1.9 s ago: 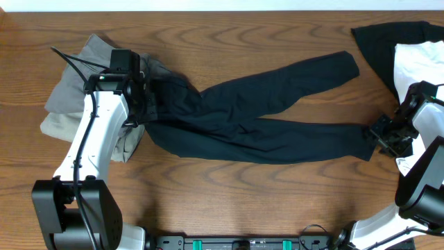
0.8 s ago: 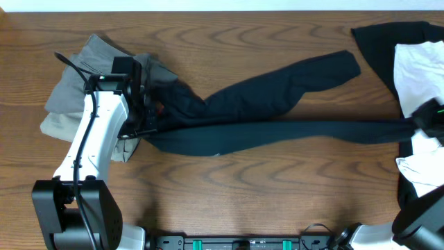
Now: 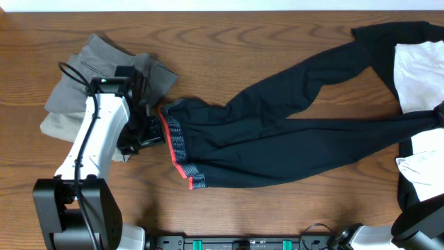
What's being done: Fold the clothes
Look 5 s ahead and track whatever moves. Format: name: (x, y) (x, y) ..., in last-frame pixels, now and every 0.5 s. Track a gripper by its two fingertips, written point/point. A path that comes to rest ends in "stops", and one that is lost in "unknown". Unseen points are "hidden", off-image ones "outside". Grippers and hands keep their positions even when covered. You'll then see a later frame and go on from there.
robot's left gripper: (141, 152)/(162, 146) (177, 177)/(192, 172) (191, 160)/(204, 158) (188, 168)/(202, 167) (188, 183)/(204, 184) (185, 174)/(202, 178) (200, 183)/(205, 185) (183, 176)/(197, 179) (193, 182)/(201, 184) (193, 179)/(194, 180) (176, 196)/(177, 196)
robot's right gripper: outside outside outside outside outside outside (443, 117)/(443, 117) (443, 117)/(443, 117) (443, 117)/(443, 117) (443, 117)/(443, 117) (443, 93)/(443, 93)

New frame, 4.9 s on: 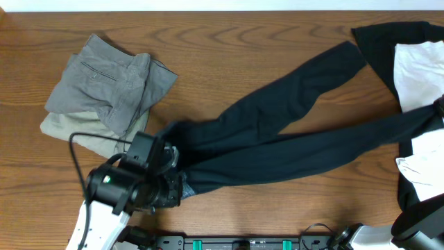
black leggings with red waistband: (280, 132) (272, 125) (264, 117) (260, 115) (259, 115) (259, 115) (261, 114) (270, 115) (297, 119) (283, 121) (273, 124)
robot's left gripper: (177, 195)/(178, 195) (162, 175)/(162, 175) (147, 153)/(148, 153) (141, 142)/(157, 139) (129, 142)/(157, 132) (132, 142)/(161, 133) (134, 143)/(163, 133) (136, 136)/(165, 127) (137, 127)/(167, 119) (137, 126)/(167, 119) (140, 127)/(173, 120)
robot's right gripper: (443, 103)/(443, 103) (443, 55)/(443, 55) (399, 30)/(399, 30) (364, 41)/(370, 46) (358, 59)/(370, 70) (344, 55)/(362, 65) (346, 56)/(355, 62) (384, 65)/(384, 65) (378, 62)/(378, 62) (278, 86)/(278, 86) (238, 131)/(243, 126)

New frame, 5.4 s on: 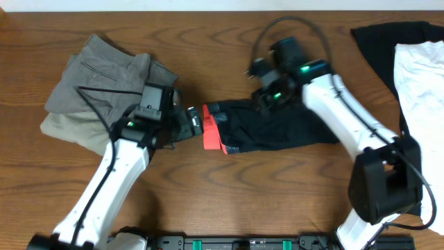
black leggings with red waistband: (272, 125) (272, 125) (270, 122) (262, 118) (251, 110) (260, 108) (262, 110) (265, 111) (265, 112) (269, 115) (273, 118)
robot's left gripper: (174, 130)/(203, 121) (214, 132)/(235, 117) (231, 127)/(232, 126) (216, 100)/(216, 100) (234, 100)/(235, 99) (254, 91)/(255, 90) (264, 108)/(280, 104) (248, 103)/(271, 102) (237, 100)/(244, 100) (267, 135)/(269, 135) (264, 135)/(268, 135)
robot's right gripper: (257, 104)/(268, 98) (307, 90)/(319, 92) (306, 90)/(318, 92) (305, 109)/(318, 112) (283, 122)/(293, 124) (280, 128)/(289, 130) (278, 131)/(287, 134) (291, 139)/(301, 143) (307, 112)/(312, 113) (306, 104)/(311, 106) (281, 105)/(285, 105)

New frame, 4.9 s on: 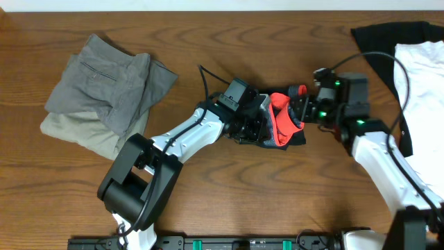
black leggings with red waistband: (273, 117) (273, 118) (271, 115) (268, 109) (265, 102) (180, 59) (116, 58) (110, 76) stops
robot's left gripper: (269, 136)/(270, 137) (220, 111)/(242, 109) (226, 113)/(248, 108) (255, 125)/(269, 122) (258, 117)/(261, 116) (165, 33)/(166, 31) (97, 95)/(104, 84) (60, 98)/(82, 75) (65, 82)/(109, 77) stops
robot's right gripper: (290, 101)/(295, 102) (276, 122)/(280, 122) (278, 122)/(282, 122) (279, 121)/(283, 122) (288, 119)/(293, 120) (310, 96)/(315, 97) (311, 94)/(316, 95) (307, 85)/(318, 86) (307, 69)/(344, 53) (303, 83)/(340, 63) (314, 116)/(358, 93)

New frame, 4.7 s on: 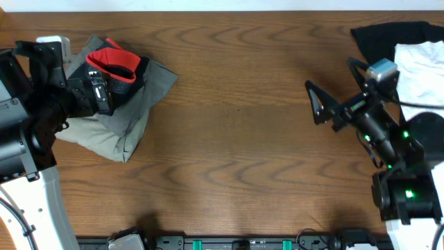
robot's left gripper: (65, 81)/(109, 77) (65, 82)/(109, 78) (65, 82)/(109, 78) (65, 82)/(109, 78) (65, 82)/(109, 78) (68, 80)/(114, 78) (92, 100)/(137, 105) (97, 122)/(143, 127) (114, 137)/(156, 144) (121, 137)/(160, 142) (125, 138)/(162, 143)
robot's right gripper: (309, 83)/(347, 63) (306, 142)/(346, 121) (301, 149)/(338, 130) (296, 153)/(330, 136) stops

